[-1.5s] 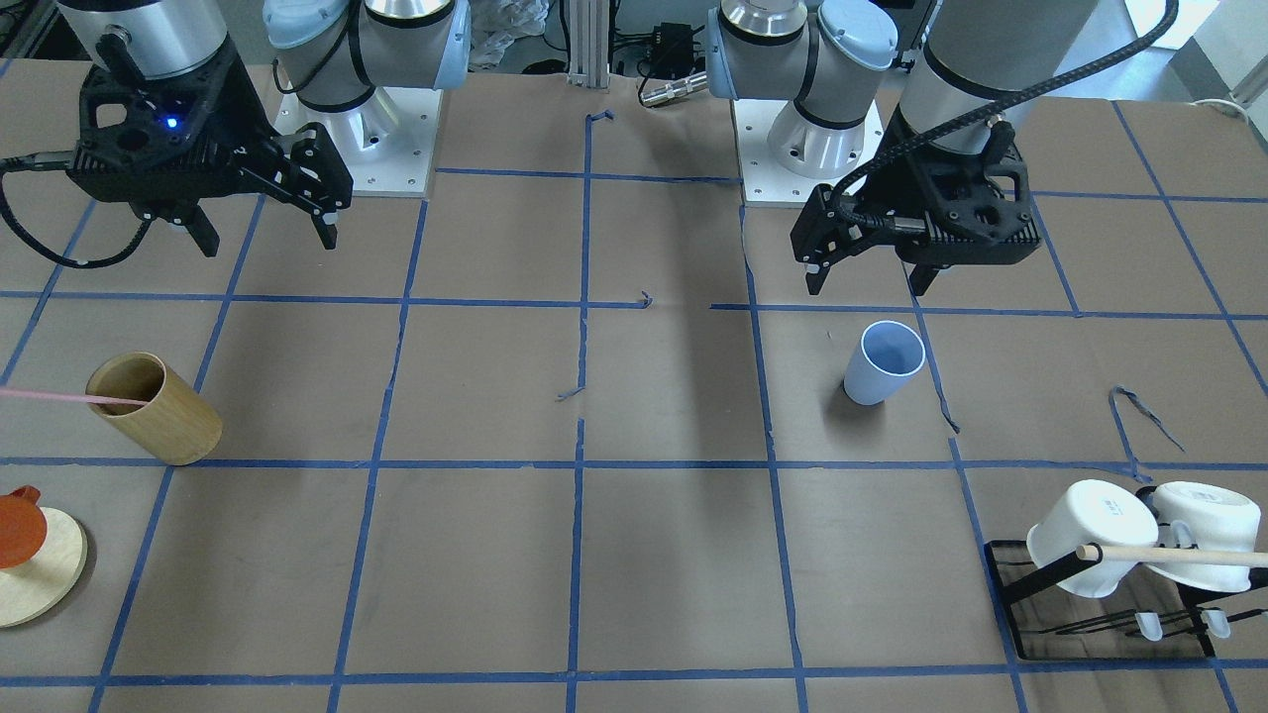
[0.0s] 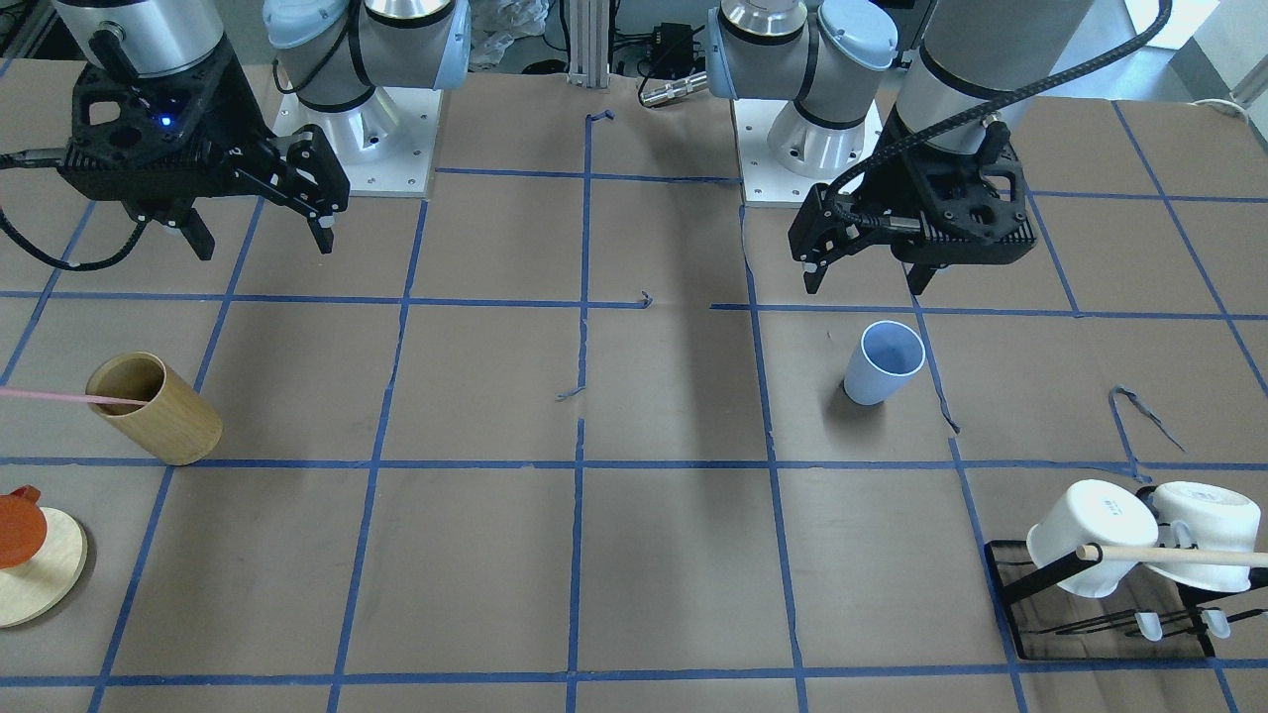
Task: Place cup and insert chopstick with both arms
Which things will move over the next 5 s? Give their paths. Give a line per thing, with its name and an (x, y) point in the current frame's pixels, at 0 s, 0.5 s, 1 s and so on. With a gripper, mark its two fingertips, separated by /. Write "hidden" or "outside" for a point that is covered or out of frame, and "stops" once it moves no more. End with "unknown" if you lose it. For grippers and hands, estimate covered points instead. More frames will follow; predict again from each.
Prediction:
light blue cup: (884, 362) (884, 362) (884, 362) (884, 362) (884, 362) (884, 362) (884, 362) (883, 362) (873, 362) (862, 362) (746, 362)
robot's left gripper: (909, 287)/(814, 287) (918, 292)/(823, 291) (918, 296)/(824, 297) (933, 300)/(841, 298) (976, 324)/(898, 324) (973, 334)/(903, 337) (963, 342)/(896, 345) (938, 350)/(878, 352) (910, 360)/(883, 360) (881, 363)/(877, 363) (784, 356)/(780, 356)
robot's right gripper: (325, 247)/(216, 253) (322, 250)/(212, 256) (323, 252)/(213, 258) (322, 253)/(212, 258) (321, 253)/(211, 259) (321, 253)/(211, 259) (318, 256)/(207, 262) (310, 259)/(198, 264) (312, 259)/(201, 264) (260, 269)/(150, 268) (138, 281)/(42, 262)

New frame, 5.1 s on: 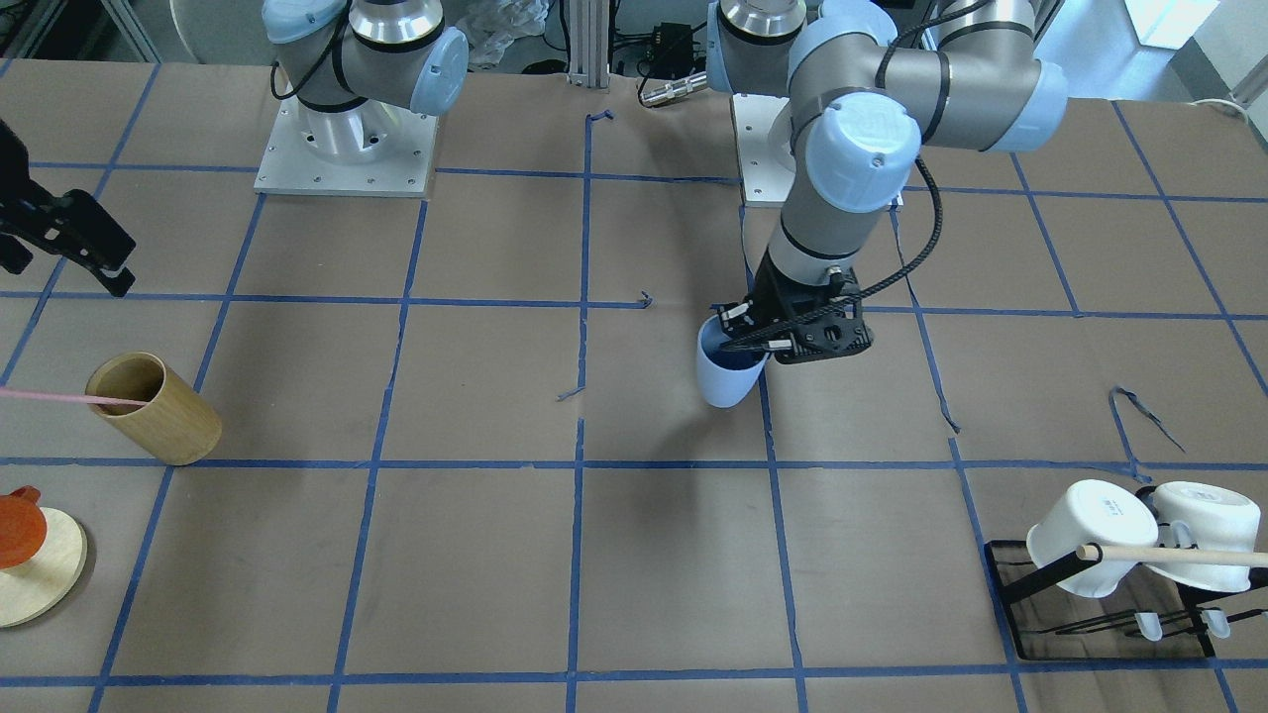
light blue cup: (727, 362) (662, 404) (597, 446) (573, 457) stops
pink chopstick: (83, 398) (83, 398) (83, 398) (83, 398) (83, 398) (83, 398) (83, 398) (82, 401) (81, 405) (79, 408) (91, 372)
tan bamboo holder: (155, 408) (155, 408) (155, 408) (155, 408) (155, 408) (155, 408) (155, 408) (152, 403) (148, 398) (145, 392) (165, 383)
robot's left gripper: (764, 354)/(760, 355) (681, 384)/(677, 385) (624, 432)/(619, 433) (603, 444)/(599, 445) (605, 442)/(601, 443) (607, 440)/(601, 441) (657, 434)/(590, 444) (827, 408)/(731, 403) (940, 307)/(839, 297) (930, 286)/(832, 277) (933, 286)/(836, 278)
robot's right gripper: (127, 288)/(33, 267) (92, 346)/(9, 316) (75, 373)/(2, 342) (55, 398)/outside (39, 410)/outside (34, 411)/outside (21, 407)/(7, 401) (9, 406)/(2, 403) (17, 414)/(10, 411) (23, 416)/(16, 413) (25, 392)/(18, 390)

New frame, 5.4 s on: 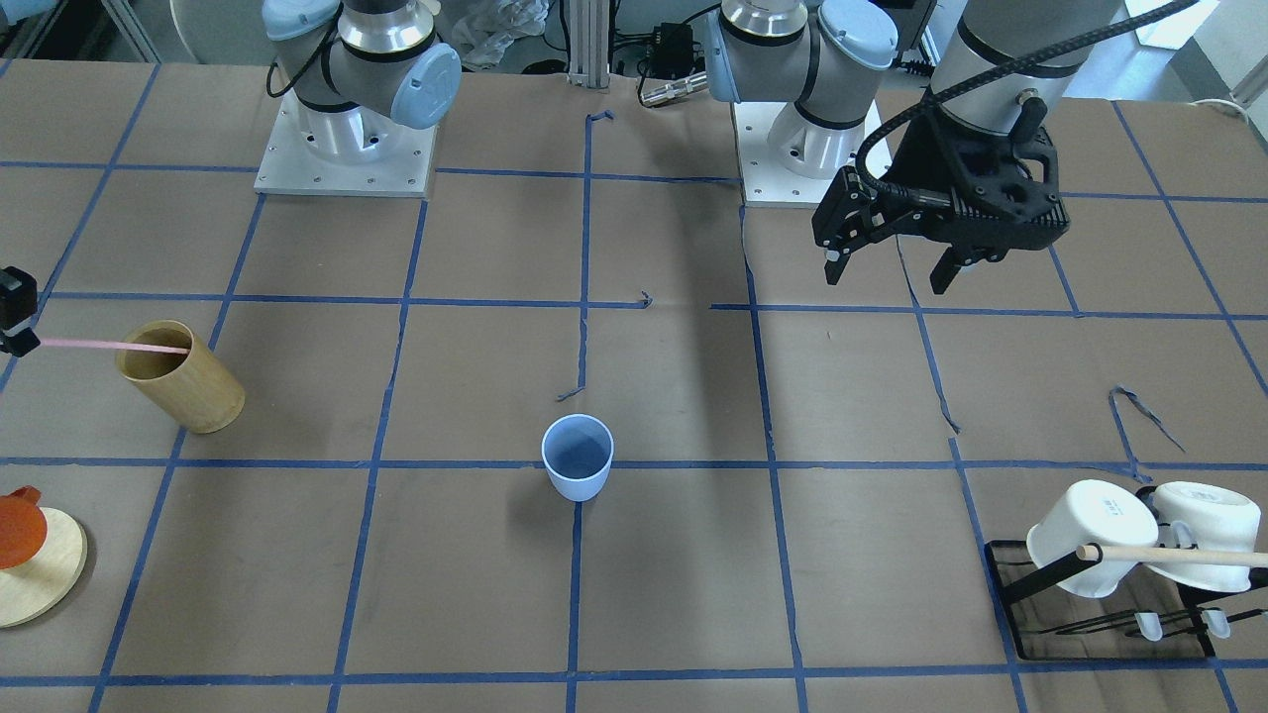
pink chopstick: (99, 345) (87, 294) (162, 328) (237, 363) (318, 394) (420, 412) (521, 429) (560, 445) (559, 460) (559, 467) (560, 473)
robot's right gripper: (26, 353)/(19, 350) outside outside (70, 308)/(60, 306) (316, 394)/(304, 391) (507, 411)/(496, 409) (544, 422)/(533, 420) (535, 420)/(525, 417) (545, 420)/(521, 413) (529, 401)/(435, 376) (320, 352)/(203, 317)

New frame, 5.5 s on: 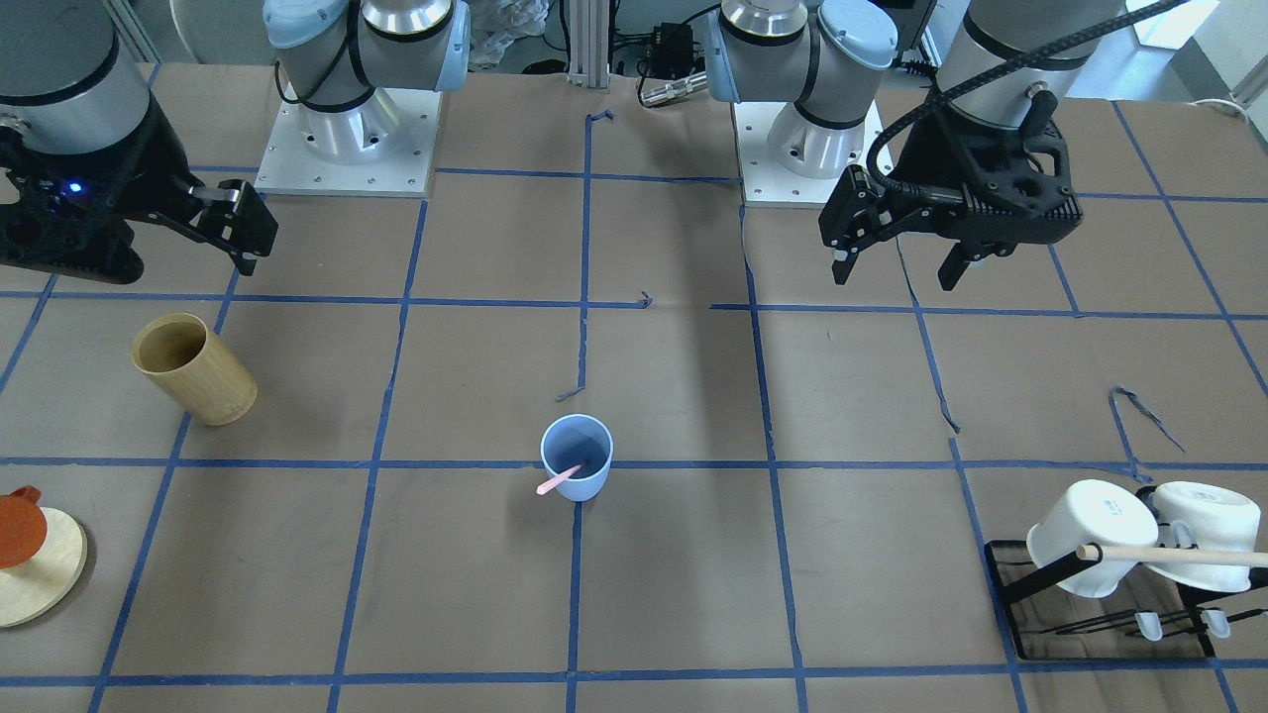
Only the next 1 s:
robot's right gripper: (250, 268)/(136, 248) (321, 235)/(218, 246) (318, 239)/(217, 237)

